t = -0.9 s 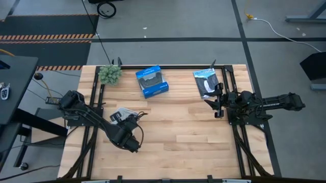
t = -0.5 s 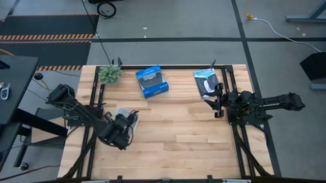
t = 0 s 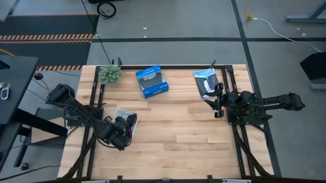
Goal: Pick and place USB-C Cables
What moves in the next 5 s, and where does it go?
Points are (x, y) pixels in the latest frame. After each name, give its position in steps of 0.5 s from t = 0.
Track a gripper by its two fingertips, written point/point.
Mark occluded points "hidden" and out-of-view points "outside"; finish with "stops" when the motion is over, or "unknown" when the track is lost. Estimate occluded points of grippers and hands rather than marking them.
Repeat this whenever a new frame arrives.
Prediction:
robot's left gripper: (120, 130)/(121, 131) (122, 123)/(126, 128) (125, 121)/(127, 123) (127, 123)/(127, 124) (124, 124)/(125, 125) (125, 124)/(129, 129) (131, 117)/(135, 124) (130, 105)/(132, 108) (133, 106)/(133, 107) (133, 111)/(133, 111) (132, 119)/(132, 119)

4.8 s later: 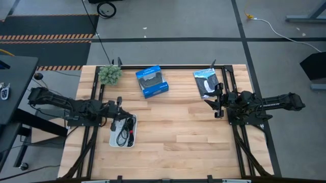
robot's left gripper: (133, 116)/(133, 116) (131, 119)/(131, 119) (129, 111)/(129, 111) (124, 107)/(123, 108) stops
robot's right gripper: (205, 100)/(205, 94) (201, 106)/(201, 100) (201, 110)/(201, 104) stops

